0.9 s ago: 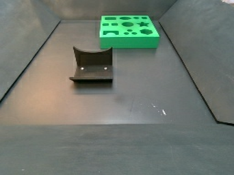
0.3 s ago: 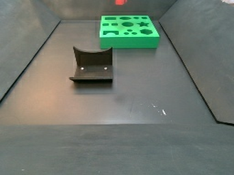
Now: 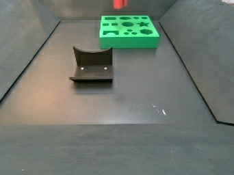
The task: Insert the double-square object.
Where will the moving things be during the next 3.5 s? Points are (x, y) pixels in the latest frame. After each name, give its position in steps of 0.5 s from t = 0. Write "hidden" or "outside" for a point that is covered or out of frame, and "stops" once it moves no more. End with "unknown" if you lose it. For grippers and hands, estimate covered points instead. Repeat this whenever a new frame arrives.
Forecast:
red double-square peg: (120, 4) (120, 8) (119, 11) (117, 11) (113, 11) (111, 11) (109, 11) (112, 11)

